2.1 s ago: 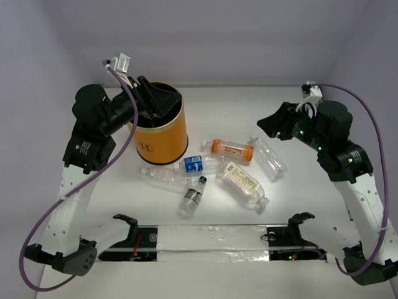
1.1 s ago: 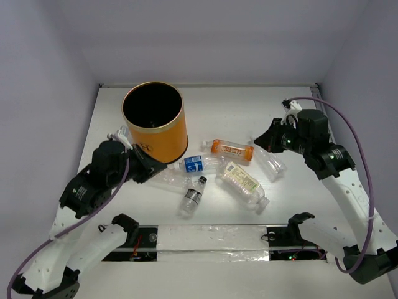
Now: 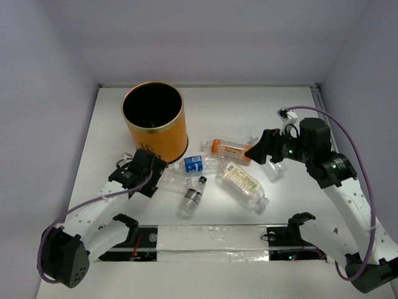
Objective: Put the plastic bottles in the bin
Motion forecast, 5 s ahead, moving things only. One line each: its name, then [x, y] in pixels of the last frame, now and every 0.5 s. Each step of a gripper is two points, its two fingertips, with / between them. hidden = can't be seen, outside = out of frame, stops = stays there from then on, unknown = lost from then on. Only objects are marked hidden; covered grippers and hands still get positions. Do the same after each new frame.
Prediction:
clear unlabeled bottle: [167, 178] [167, 175] [167, 172] [168, 168] [149, 103] [142, 91] [147, 107] [159, 126] stops
small black-label bottle: [193, 197] [193, 197] [193, 197] [193, 197] [193, 197] [193, 197] [194, 196] [196, 196] [178, 136] [163, 89] hidden
robot's left gripper: [156, 187]/[166, 166] [155, 184]/[166, 165] [154, 182]/[161, 170] [154, 163]/[164, 153] [133, 87]/[149, 77] [112, 81]/[128, 74] [117, 93]/[142, 84] [120, 93]/[143, 84] [124, 112]/[135, 107] [143, 136]/[150, 134] [175, 155]/[186, 154]
robot's right gripper: [245, 153]/[258, 150] [243, 161]/[256, 157] [236, 174]/[248, 171] [213, 185]/[228, 182] [196, 187]/[214, 187] [190, 185]/[208, 187] [187, 189]/[205, 190] [190, 189]/[204, 189] [180, 86]/[196, 87] [156, 84]/[172, 83] [178, 75]/[188, 75]

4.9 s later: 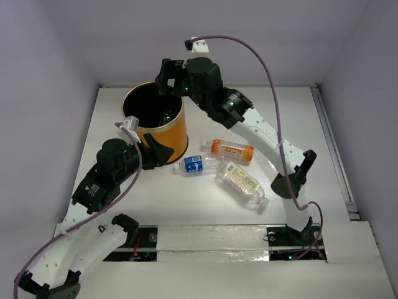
large yellow-label bottle: [243, 184] [243, 184] [243, 184] [243, 184] [243, 184] [243, 184] [243, 184] [247, 184] [253, 168] [259, 160] [255, 149]
robot's left gripper: [164, 151]/[174, 150] [204, 174]/[224, 172] [209, 172]/[231, 169] [197, 153]/[219, 152] [183, 153]/[205, 155] [182, 150]/[203, 153] [182, 148]/[202, 151] [186, 146]/[205, 151] [197, 149]/[213, 160] [202, 153]/[216, 165] [205, 156]/[218, 169]
robot's right gripper: [159, 77]/[183, 76] [237, 123]/[242, 122] [236, 171]/[250, 169] [233, 183]/[252, 181] [230, 173]/[250, 169] [225, 175]/[243, 167] [227, 183]/[245, 175] [234, 186]/[247, 181] [243, 164]/[258, 163] [257, 152]/[273, 153] [256, 149]/[270, 150]

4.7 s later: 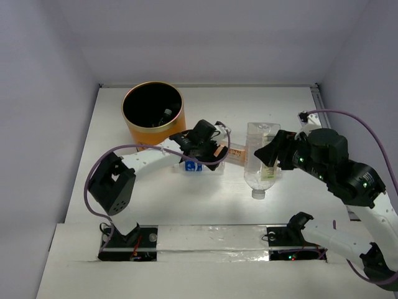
blue-label bottle: [200, 164] [204, 170] [205, 181] [203, 179] [193, 175] [166, 165] [130, 110] [135, 87] [146, 85] [161, 98] [168, 106]
large yellow-label bottle: [261, 158] [251, 143] [242, 125] [227, 101] [207, 74] [186, 55] [166, 81] [156, 99] [149, 113] stops
robot's left gripper: [204, 153]/[218, 165] [207, 159]/[219, 170] [208, 171]/[220, 182] [207, 175]/[216, 182] [198, 165]/[208, 169] [170, 158]/[181, 160] [127, 98]/[141, 94] [124, 66]/[140, 62] [134, 71]/[148, 67] [145, 79]/[166, 74] [145, 80]/[169, 74]
robot's right gripper: [257, 151]/[271, 152] [251, 146]/[265, 147] [237, 119]/[251, 117] [234, 112]/[247, 110] [201, 58]/[213, 59] [181, 48]/[192, 50] [161, 76]/[173, 75] [157, 82]/[173, 79] [200, 101]/[200, 101] [213, 127]/[225, 125] [215, 143]/[232, 135]

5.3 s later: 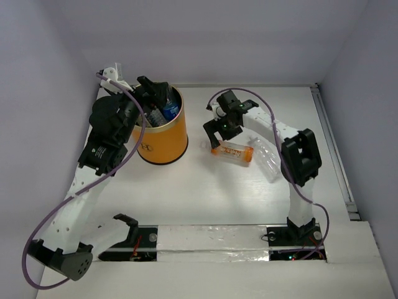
orange-label bottle: [229, 151] [228, 147] [212, 109] [181, 73] [157, 101] stops
clear unlabeled bottle: [267, 158] [267, 158] [267, 158] [267, 158] [267, 158] [267, 158] [267, 158] [267, 158] [267, 155] [255, 142] [221, 61]
robot's left gripper: [144, 86]/[166, 83] [151, 109]/[171, 106] [149, 98]/[169, 94] [143, 91]/[163, 86] [141, 98]/[160, 92] [149, 93]/[160, 91] [228, 125]/[230, 125] [250, 151]/[271, 152] [258, 153]/[277, 150] [258, 150]/[268, 149] [209, 65]/[222, 62]
robot's right gripper: [213, 148]/[228, 139] [214, 154]/[223, 150] [201, 94]/[210, 90] [163, 53]/[170, 53] [147, 95]/[163, 92] [161, 78]/[176, 75] [275, 110]/[275, 110] [286, 118]/[305, 125] [270, 145]/[287, 144] [268, 152]/[285, 148] [281, 133]/[298, 127]

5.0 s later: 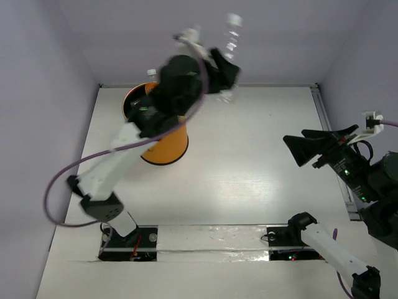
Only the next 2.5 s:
clear unlabeled bottle: [229, 60] [126, 78] [134, 95] [134, 104] [134, 107] [134, 108]
robot's left gripper: [224, 71]/[237, 69] [124, 86]/[136, 81] [131, 103]/[142, 99] [124, 110]/[147, 102] [108, 91]/[133, 81] [85, 92]/[112, 80]
robot's right gripper: [284, 134]/[301, 128] [247, 121]/[261, 121] [240, 120]/[254, 119] [232, 123]/[246, 123] [239, 116]/[240, 116] [317, 94]/[333, 97]

